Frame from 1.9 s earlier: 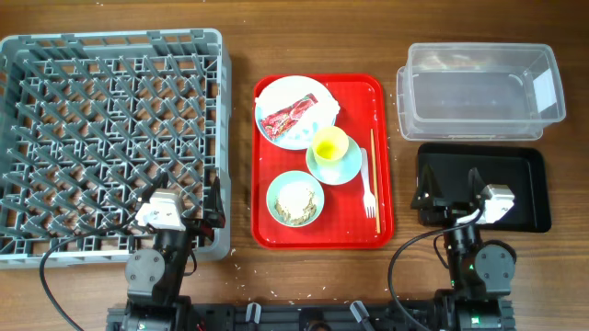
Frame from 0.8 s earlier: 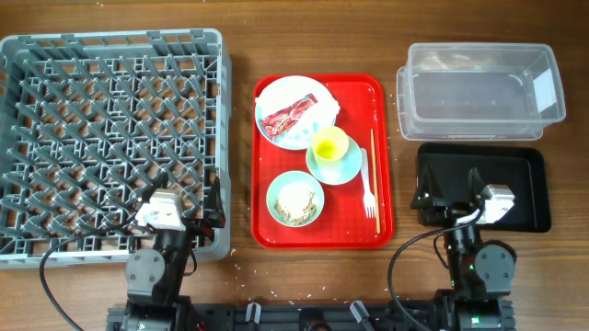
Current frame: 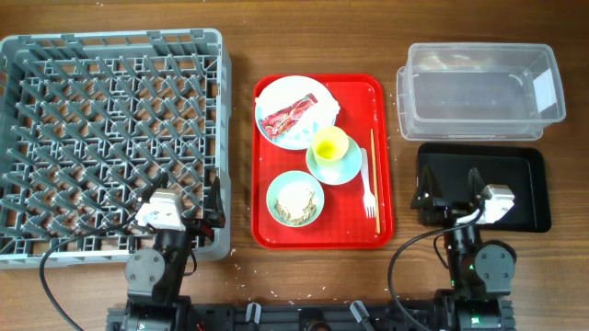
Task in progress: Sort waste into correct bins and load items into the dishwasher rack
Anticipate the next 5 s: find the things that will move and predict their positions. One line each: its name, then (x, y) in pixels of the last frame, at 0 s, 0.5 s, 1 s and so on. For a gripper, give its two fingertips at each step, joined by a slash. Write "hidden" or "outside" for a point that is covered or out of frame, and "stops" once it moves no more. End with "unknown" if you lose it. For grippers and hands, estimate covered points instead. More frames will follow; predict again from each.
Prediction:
robot's left gripper: (167, 174)/(215, 178) (220, 177)/(259, 220) (241, 127)/(273, 143) (260, 118)/(305, 129) (262, 99)/(306, 108) (114, 116)/(154, 88) (114, 117)/(154, 88) (114, 117)/(153, 88) (114, 117)/(153, 88) (253, 99)/(276, 83) (313, 127)/(358, 142)
robot's right gripper: (427, 166)/(470, 169) (427, 166)/(470, 169) (427, 166)/(470, 169) (427, 166)/(470, 169) (427, 166)/(470, 169) (427, 166)/(470, 169) (450, 173)/(431, 163) (365, 126)/(399, 141) (462, 154)/(496, 191) (506, 159)/(527, 208) (506, 159)/(527, 209)

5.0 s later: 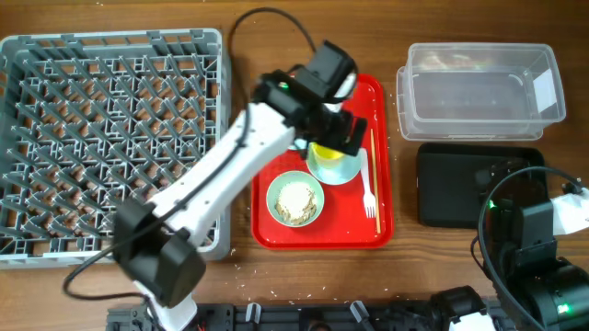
yellow cup: (329, 146) hidden hidden hidden (161, 74) (161, 75) (145, 86) (124, 93) (124, 112) (124, 125) (122, 131)
robot's left gripper: (313, 127)/(358, 142) (346, 142)/(362, 150) (338, 154)/(351, 159) (344, 156)/(344, 156) (210, 60)/(210, 60) (152, 63)/(152, 63) (132, 76)/(132, 76) (111, 85)/(111, 85) (120, 97)/(120, 97) (92, 139)/(93, 138) (138, 103)/(138, 103)

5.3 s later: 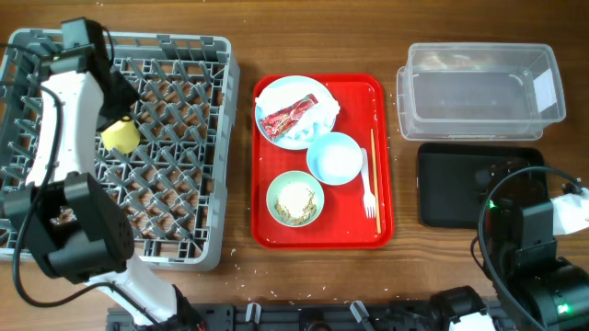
light blue bowl: (334, 159) (334, 159) (334, 159) (334, 159) hidden (204, 81) (177, 80) (144, 78) (117, 80) (119, 89) (119, 88)
robot's left gripper: (118, 115)/(118, 115) (198, 108)/(222, 91) (331, 138)/(362, 153) (347, 171)/(366, 182) (354, 177)/(355, 177) (302, 90)/(302, 90) (175, 28)/(175, 28) (137, 39)/(137, 39) (90, 99)/(90, 61) (119, 72)/(119, 72) (116, 69)/(116, 69)

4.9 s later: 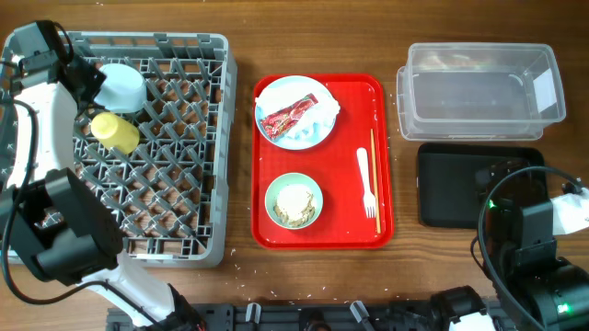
green bowl: (294, 200) (294, 200) (294, 200) (294, 200) (294, 200) (294, 200) (294, 200) (296, 200) (306, 199) (322, 196) (339, 193)
robot's left gripper: (90, 86)/(90, 86) (97, 95)/(97, 95) (232, 99)/(258, 86) (289, 161)/(334, 164) (177, 126)/(217, 103) (169, 100)/(207, 73) stops
robot's right gripper: (506, 159)/(527, 209) (506, 159)/(527, 209) (506, 159)/(527, 208) (506, 159)/(527, 209) (508, 154)/(524, 205) (342, 172)/(380, 187) (303, 184)/(327, 184) (316, 198)/(334, 199) (344, 210)/(352, 211) (311, 183)/(337, 181) (312, 201)/(314, 200)

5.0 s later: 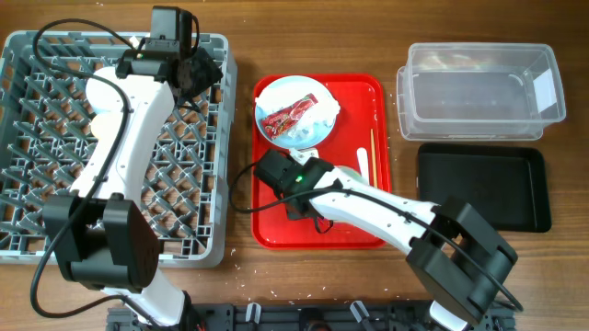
green bowl: (340, 193) (389, 182) (471, 166) (480, 168) (485, 167) (490, 166) (472, 164) (434, 157) (380, 157) (286, 183) (286, 183)
rice and food scraps: hidden hidden (470, 176) (484, 192) (486, 201) stops
robot's right gripper: (313, 201)/(314, 200) (333, 181)/(334, 181) (472, 148)/(472, 148) (493, 147)/(493, 148) (501, 150)/(501, 150) (514, 147)/(514, 147) (507, 152)/(507, 153) (485, 149)/(484, 149) (325, 157)/(326, 157) (258, 188)/(287, 180) (454, 100)/(500, 130)

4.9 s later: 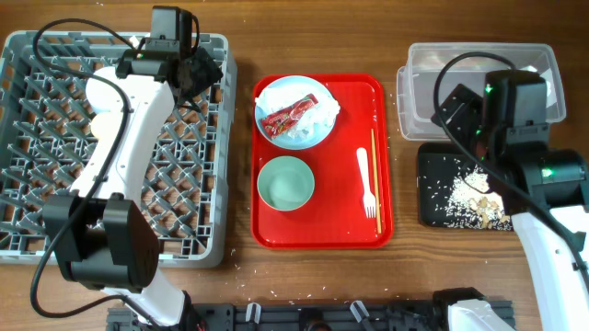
green bowl: (286, 183) (286, 183) (286, 183) (283, 185) (168, 124) (112, 129) (94, 145) (93, 155) (98, 161) (91, 161) (99, 190)
robot's left gripper: (168, 100)/(206, 73) (284, 157)/(329, 156) (306, 183)/(328, 185) (310, 188)/(310, 188) (185, 103)/(185, 103) (94, 104)/(94, 104) (91, 132)/(91, 132) (76, 143)/(75, 143) (89, 144)/(89, 143) (65, 160)/(59, 150) (65, 160)/(64, 154)

